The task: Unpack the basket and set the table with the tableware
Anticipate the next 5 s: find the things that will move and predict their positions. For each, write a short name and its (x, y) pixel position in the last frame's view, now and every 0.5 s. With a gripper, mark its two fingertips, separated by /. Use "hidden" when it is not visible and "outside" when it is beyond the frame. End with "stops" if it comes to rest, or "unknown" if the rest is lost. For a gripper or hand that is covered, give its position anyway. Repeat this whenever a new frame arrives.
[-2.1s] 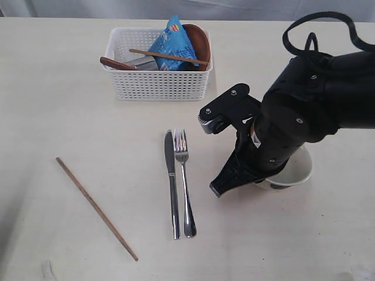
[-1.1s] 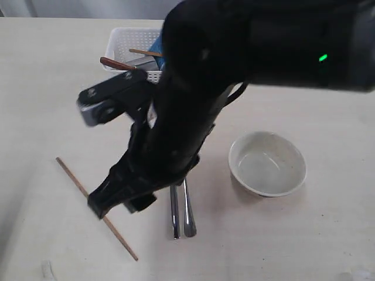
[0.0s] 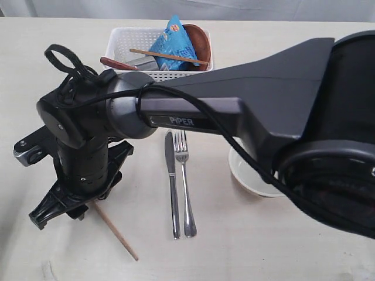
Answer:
wooden chopstick: (97, 209) (107, 208) (132, 151) (181, 148) (236, 160) (277, 168) (264, 166) (259, 167) stops
robot's right gripper: (76, 216)/(101, 195) (102, 206)/(105, 204) (113, 163)/(114, 160) (251, 124)/(249, 121) (270, 128)/(267, 127) (284, 156)/(281, 155) (259, 147)/(255, 147) (264, 156)/(261, 156) (262, 158)/(259, 158) stops

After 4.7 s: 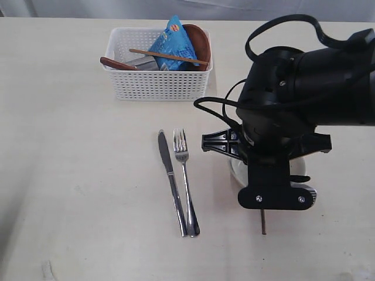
wooden chopstick: (169, 57) (169, 57) (169, 57) (169, 57) (169, 57) (169, 57) (169, 57) (169, 57) (169, 57) (169, 57) (169, 64)
robot's right gripper: (262, 158)/(259, 158) (261, 160)/(258, 160) (263, 159)/(256, 159) (276, 152)/(251, 152) (282, 129)/(261, 112) (290, 51)/(292, 46) (171, 15)/(192, 11) (104, 52)/(121, 45) (100, 56)/(114, 46) (104, 66)/(117, 57) (109, 63)/(114, 59)

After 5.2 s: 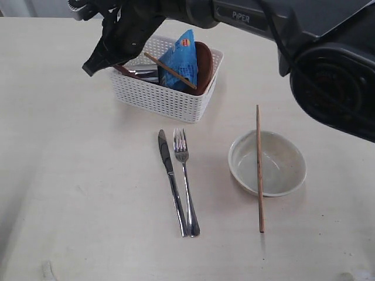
brown wooden spoon: (142, 81) (149, 55) (205, 8) (337, 60) (323, 89) (309, 118) (299, 128) (296, 131) (292, 138) (290, 140) (288, 143)
robot's right gripper: (109, 62)/(113, 59) (100, 30)/(104, 27) outside outside (369, 65)/(372, 70) (347, 78)/(351, 82) (325, 80)/(329, 84) (322, 82)/(327, 85) (319, 91)/(323, 95) (319, 92)/(322, 96) (314, 94)/(318, 98)

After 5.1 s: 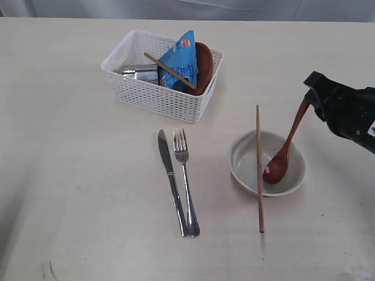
brown wooden spoon: (288, 143) (282, 152) (271, 148) stops
wooden chopstick: (170, 71) (170, 71) (170, 71) (170, 71) (170, 71) (170, 72) (168, 73) (168, 67) (175, 50) (209, 71) (245, 106)
robot's right gripper: (314, 95)/(318, 98) (306, 106)/(310, 109) (299, 97)/(315, 110) (258, 28)/(283, 31) (158, 50)/(179, 54) (161, 79)/(181, 78) (168, 87)/(180, 86) (172, 78)/(175, 78) (183, 28)/(186, 26) (267, 60)/(266, 55) (325, 92)/(321, 89)

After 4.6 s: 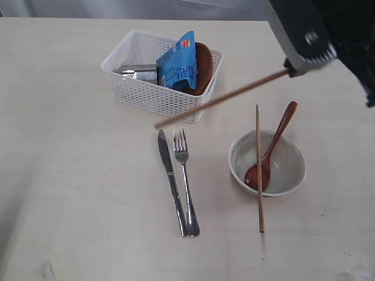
white bowl: (267, 163) (267, 163) (267, 163) (267, 163) (267, 163) (267, 163) (267, 163) (266, 163) (263, 161) stops
wooden chopstick: (231, 95) (248, 108) (266, 121) (283, 134) (300, 146) (310, 154) (314, 154) (341, 146) (359, 135) (369, 134) (367, 149)
robot's right gripper: (291, 70)/(288, 66) (317, 83)/(313, 80) (305, 72)/(302, 68) (317, 78)/(312, 77) (325, 109)/(320, 108) (312, 106)/(307, 106) (315, 109)/(310, 109) (374, 113)/(369, 111) outside outside outside

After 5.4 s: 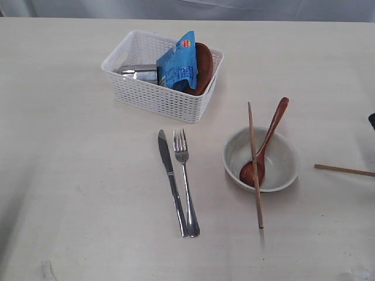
wooden chopstick: (370, 174) (373, 187) hidden (349, 143) (343, 141) (348, 143) (353, 144) (357, 146) (357, 144) (354, 137) (345, 122)
robot's right gripper: outside outside outside (357, 131)/(353, 130) (353, 133)/(350, 132) (359, 137)/(355, 136) (362, 136)/(358, 135) (366, 137)/(362, 136) outside/(372, 141) (367, 128)/(363, 127) (353, 115)/(349, 113)

